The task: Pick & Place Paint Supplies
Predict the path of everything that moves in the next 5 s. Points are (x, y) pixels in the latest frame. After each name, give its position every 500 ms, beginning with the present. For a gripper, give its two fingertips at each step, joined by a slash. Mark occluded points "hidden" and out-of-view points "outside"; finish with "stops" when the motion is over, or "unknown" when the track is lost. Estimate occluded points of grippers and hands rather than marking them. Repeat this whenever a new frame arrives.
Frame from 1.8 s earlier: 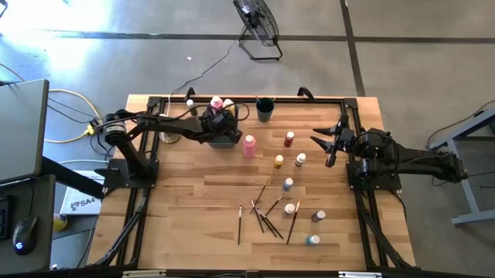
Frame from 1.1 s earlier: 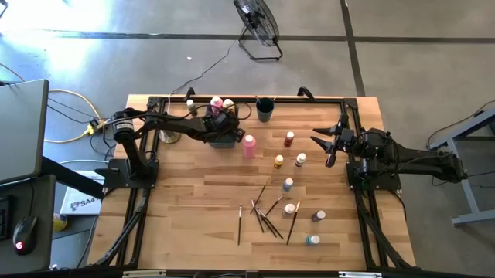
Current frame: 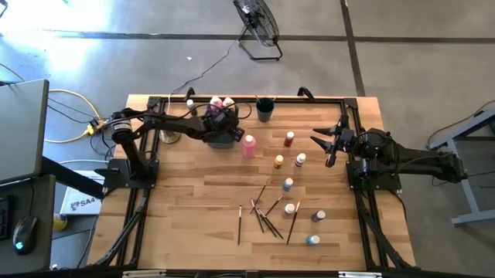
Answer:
robot's left gripper: (232, 120)/(232, 120) (221, 118)/(221, 119) (196, 126)/(196, 126) (196, 132)/(196, 132) (201, 130)/(201, 130) (202, 131)/(202, 131) (198, 119)/(198, 119) (221, 132)/(221, 132) (224, 144)/(224, 144) (232, 141)/(232, 141) (232, 137)/(232, 140)

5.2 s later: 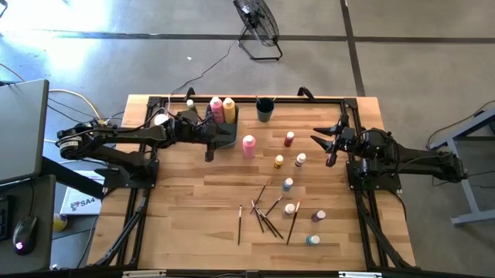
robot's left gripper: (232, 134)/(232, 142) (233, 134)/(232, 149) (238, 132)/(238, 147) (247, 131)/(248, 145) (253, 133)/(253, 147) (256, 136)/(256, 149) (256, 135)/(256, 149) (257, 136)/(256, 147) (256, 138)/(256, 145) stops

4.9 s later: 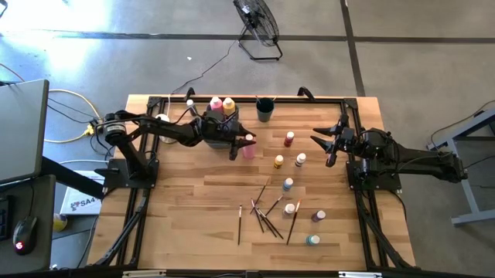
robot's left gripper: (256, 137)/(256, 143) (255, 136)/(255, 142) (248, 127)/(249, 130) (243, 122)/(244, 125) (241, 133)/(241, 136) (241, 132)/(240, 145) (246, 134)/(246, 148) (250, 137)/(250, 152) (250, 135)/(251, 150) stops

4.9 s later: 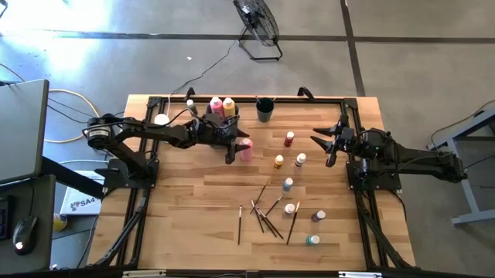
light pink paint bottle: (246, 150) (246, 149) (246, 149) (246, 149) (243, 140) (237, 127) (227, 122) (222, 120) (216, 120) (213, 119) (212, 120)
robot's left gripper: (250, 137)/(251, 147) (250, 139)/(250, 145) (250, 139)/(251, 145) (250, 139)/(251, 145) (252, 132)/(252, 138) (239, 113)/(241, 119) (229, 112)/(231, 118) (222, 108)/(225, 113) (215, 109)/(219, 113) (210, 106)/(215, 109) (210, 108)/(215, 112)

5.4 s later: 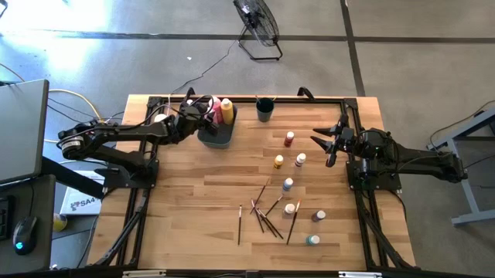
robot's left gripper: (209, 108)/(215, 112) (209, 108)/(215, 112) (208, 107)/(214, 111) (209, 108)/(214, 112) (206, 106)/(217, 113) (201, 102)/(215, 111) (207, 102)/(220, 112) (206, 96)/(219, 108) (203, 113)/(211, 122) (201, 117)/(202, 118) (198, 125)/(198, 125)

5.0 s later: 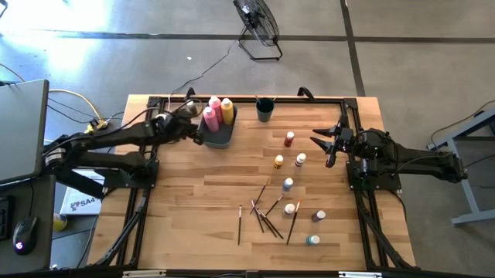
robot's left gripper: (198, 125)/(198, 125) (197, 126)/(197, 126) (199, 129)/(199, 129) (201, 131)/(201, 131) (202, 133)/(202, 133) (200, 131)/(200, 131) (207, 116)/(207, 116) (207, 110)/(207, 110) (203, 119)/(203, 119) (193, 129)/(193, 129) (199, 140)/(199, 140)

